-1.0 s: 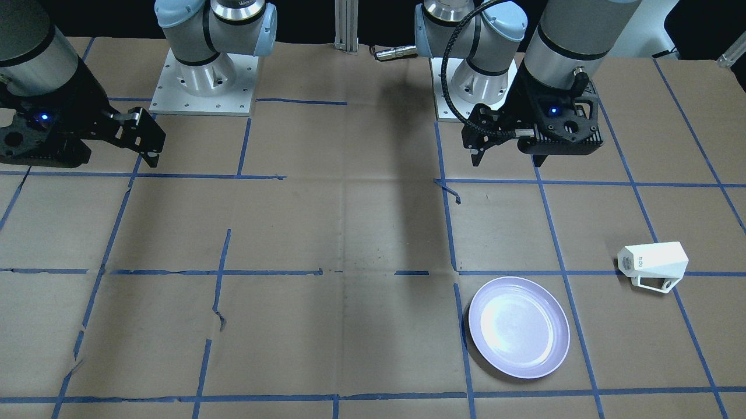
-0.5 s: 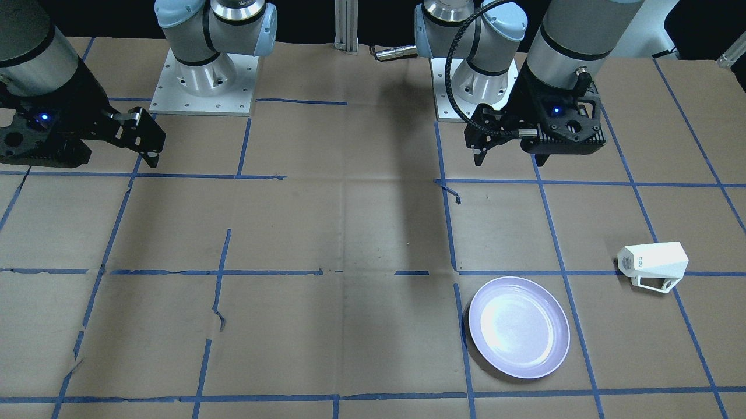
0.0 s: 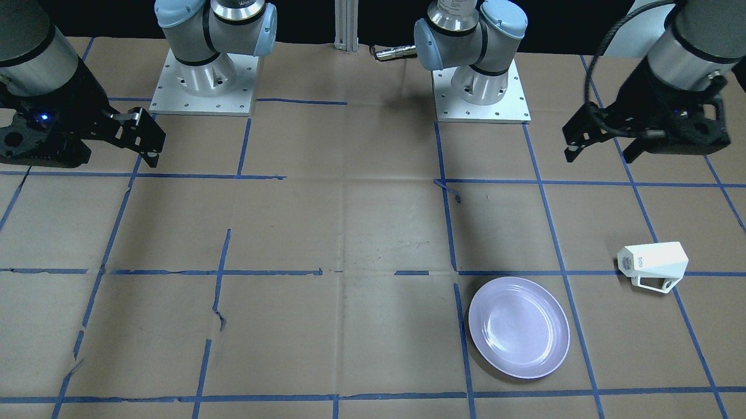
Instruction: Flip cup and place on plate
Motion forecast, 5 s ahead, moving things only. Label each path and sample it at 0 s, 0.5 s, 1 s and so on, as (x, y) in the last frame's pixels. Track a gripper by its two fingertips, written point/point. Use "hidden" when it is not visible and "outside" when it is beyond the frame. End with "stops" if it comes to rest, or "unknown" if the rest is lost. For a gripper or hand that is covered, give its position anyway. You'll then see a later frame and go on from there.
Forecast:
robot's left gripper: (620, 159)/(566, 159) (694, 158)/(647, 156) (731, 174)/(697, 168) (723, 212)/(699, 202) (703, 240)/(685, 231) (685, 252)/(669, 241) (670, 258)/(660, 247) (661, 252)/(657, 248) (673, 245)/(671, 244) (669, 242)/(666, 240) (642, 245)/(637, 244)

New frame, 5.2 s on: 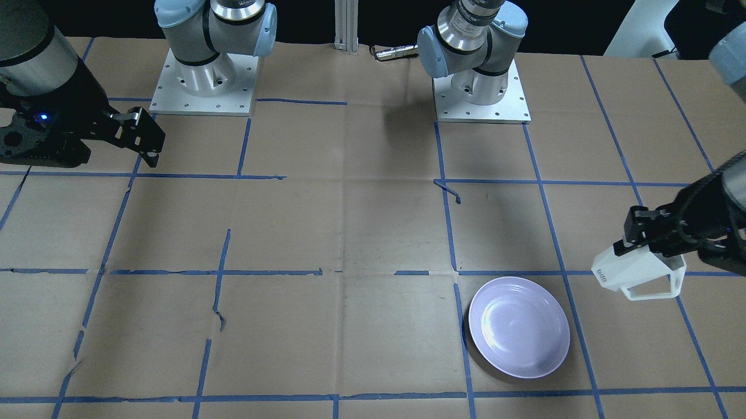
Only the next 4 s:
white faceted cup: (638, 270) (602, 285) (566, 299) (530, 314) stops
robot's left gripper: (619, 253)/(614, 251) (540, 284)/(535, 282) (517, 297)/(513, 295) (507, 304)/(503, 302) (519, 305)/(504, 298) (533, 306)/(491, 289) (533, 272)/(482, 261) (520, 205)/(464, 198) (521, 156)/(465, 151)

